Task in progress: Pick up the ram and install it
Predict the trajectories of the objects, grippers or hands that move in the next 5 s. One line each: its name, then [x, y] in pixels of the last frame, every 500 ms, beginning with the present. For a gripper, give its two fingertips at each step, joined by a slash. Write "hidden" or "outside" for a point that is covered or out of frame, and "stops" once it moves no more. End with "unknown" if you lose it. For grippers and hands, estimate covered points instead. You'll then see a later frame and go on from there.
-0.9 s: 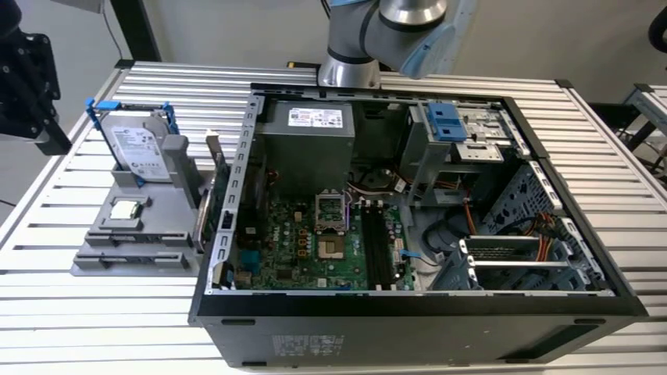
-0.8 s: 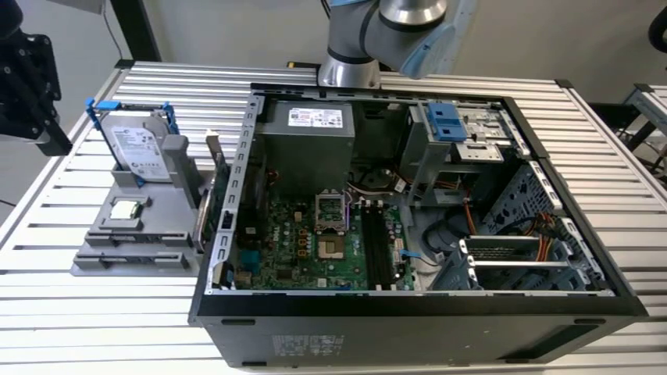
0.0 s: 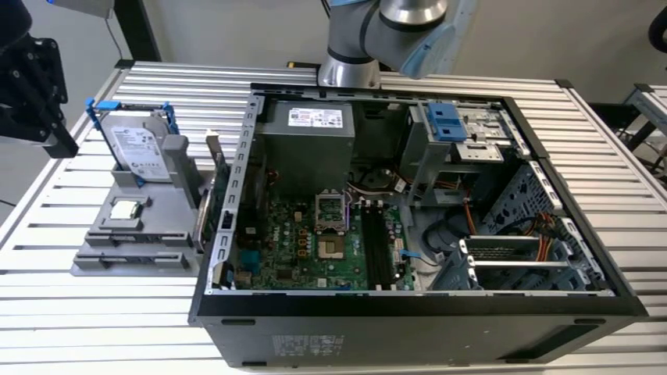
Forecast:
gripper: [67, 152]/[67, 152] [67, 152]/[67, 152] [67, 152]/[67, 152] [74, 115]/[44, 176] [74, 115]/[44, 176] [74, 115]/[44, 176] [76, 115]/[43, 177] [77, 117]/[44, 178] [78, 118]/[45, 179] [79, 120]/[47, 181] [83, 125]/[52, 186]

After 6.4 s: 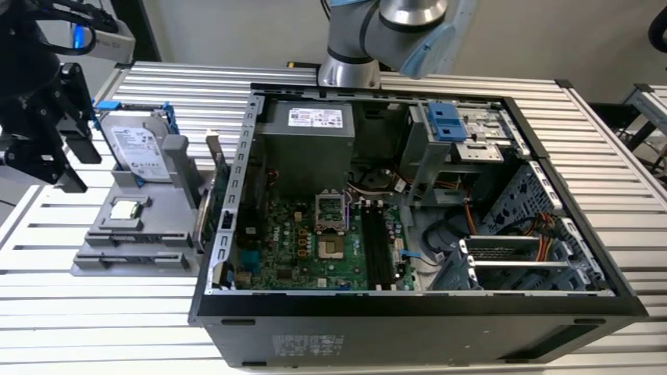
gripper: [94, 140]/[63, 200] [98, 147]/[68, 207] [100, 151]/[71, 210] [103, 155]/[75, 215] [105, 159]/[78, 218] [107, 163]/[81, 222] [109, 167]/[83, 225] [111, 170]/[85, 228] [110, 173]/[84, 231] stops

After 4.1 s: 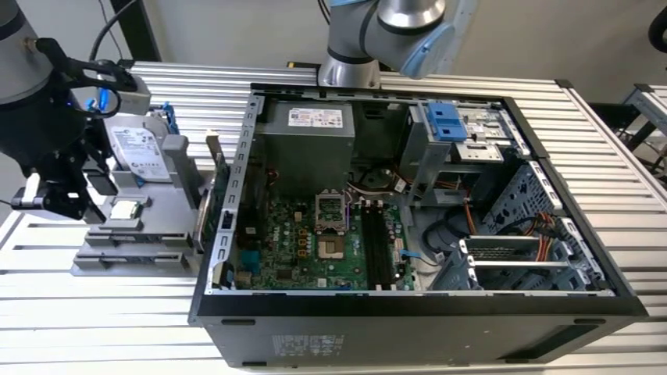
gripper: [110, 173]/[85, 232] [111, 176]/[85, 234] [111, 177]/[86, 235] [111, 177]/[86, 235] [111, 179]/[86, 237] [113, 182]/[88, 240] [115, 186]/[92, 243] [117, 189]/[95, 246] [118, 189]/[95, 246] [119, 191]/[97, 248] [121, 194]/[99, 250]

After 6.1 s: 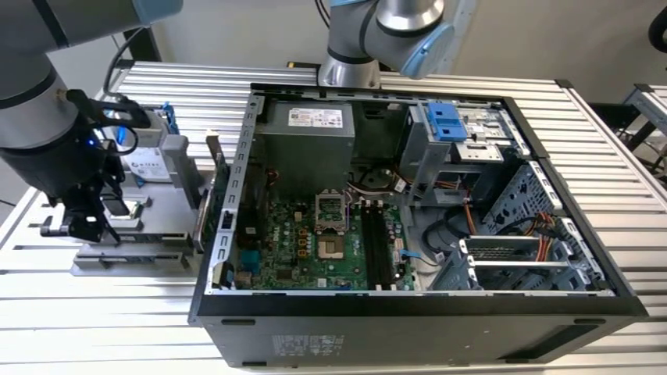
gripper: [122, 196]/[101, 252] [124, 199]/[104, 255] [126, 205]/[105, 261] [128, 211]/[107, 267] [131, 215]/[110, 271] [135, 218]/[113, 274] [138, 221]/[115, 276] [139, 223]/[117, 279] stops

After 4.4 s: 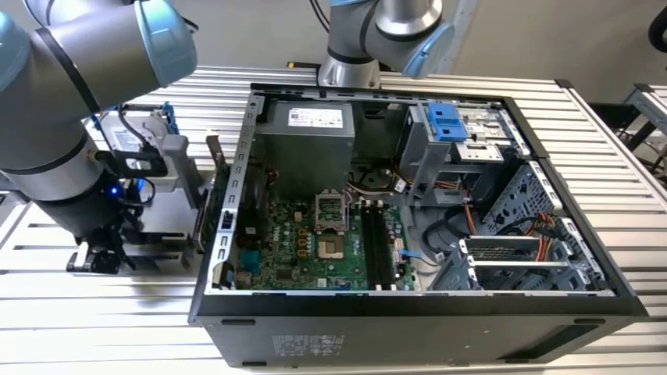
gripper: [139, 226]/[117, 281] [139, 228]/[117, 284] [139, 228]/[117, 284] [139, 229]/[117, 284] [138, 229]/[116, 285] [138, 230]/[116, 286] [137, 230]/[117, 286] [131, 261]/[131, 261] stops

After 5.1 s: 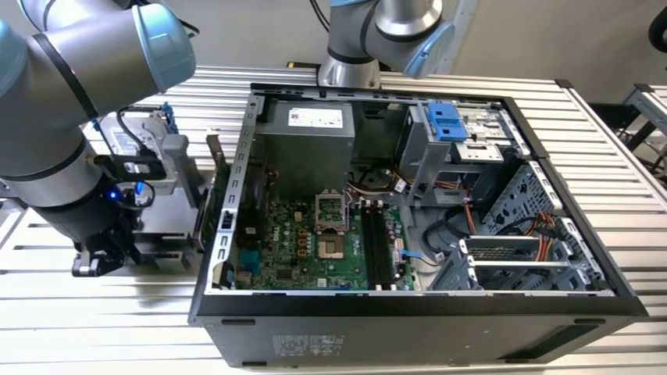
RAM stick: [130, 256] [128, 254] [126, 252] [124, 249] [121, 245] [117, 240] [113, 235] [108, 228] [104, 222] [100, 216] [96, 210]
gripper: [131, 261]/[131, 261] [131, 261]/[131, 261] [130, 260]/[130, 260] [126, 254]/[126, 254] [121, 247]/[121, 247] [117, 242]/[117, 242] [114, 237]/[114, 237] [108, 230]/[108, 230] [104, 224]/[104, 224] [99, 217]/[99, 217] [95, 211]/[95, 211]

